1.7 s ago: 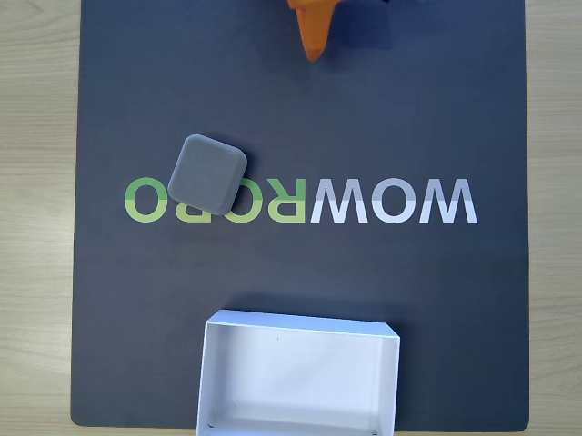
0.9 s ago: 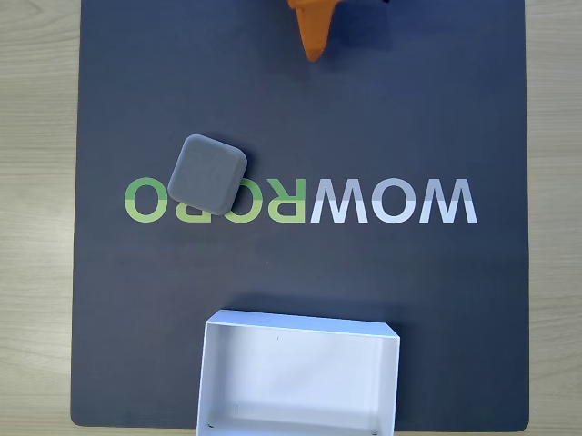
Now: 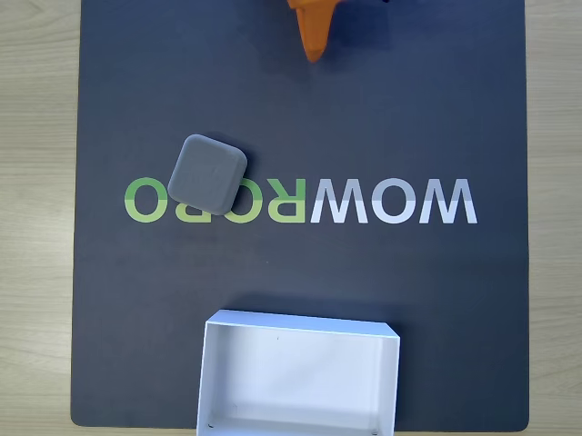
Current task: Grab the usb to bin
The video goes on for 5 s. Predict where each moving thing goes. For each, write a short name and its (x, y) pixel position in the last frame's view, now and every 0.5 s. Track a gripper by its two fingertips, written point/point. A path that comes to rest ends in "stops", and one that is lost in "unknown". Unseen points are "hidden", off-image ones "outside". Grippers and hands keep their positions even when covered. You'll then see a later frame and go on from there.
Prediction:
gripper: (313, 55)/(313, 54) (313, 55)/(313, 54) (313, 57)/(313, 56) (290, 105)/(289, 104) (212, 123)/(212, 121) (196, 105)/(203, 57) (203, 132)/(207, 68) (226, 145)/(224, 83) (228, 142)/(227, 81) (224, 141)/(228, 88) (220, 146)/(224, 94)

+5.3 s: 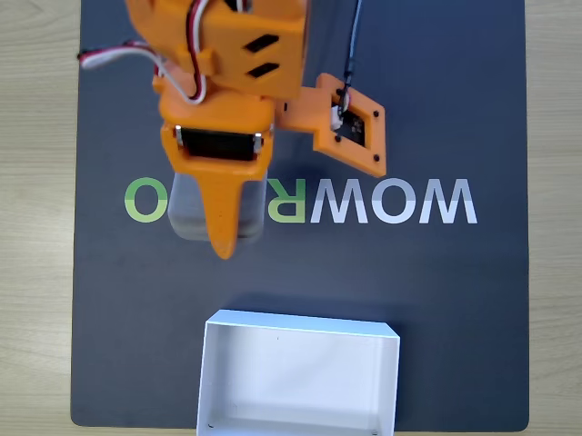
grey rounded USB case: (218, 194) (298, 87) (273, 342) (272, 387) (286, 396) (291, 387) (297, 391) stops
gripper: (247, 167)/(244, 109) (319, 83)/(295, 41) (296, 302)/(281, 240) (292, 388)/(279, 327) (295, 382)/(283, 324) (301, 353)/(286, 286) (310, 383)/(283, 277) (316, 307)/(287, 229) (307, 51)/(305, 50) (299, 71)/(298, 70) (297, 73)/(296, 71)

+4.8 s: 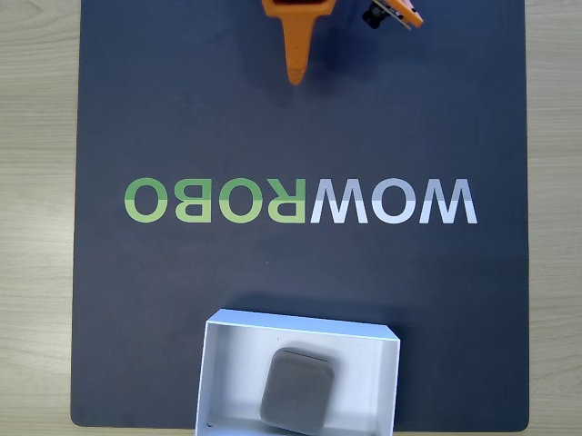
gripper: (297, 81)/(297, 79) (295, 63)/(295, 61) stops

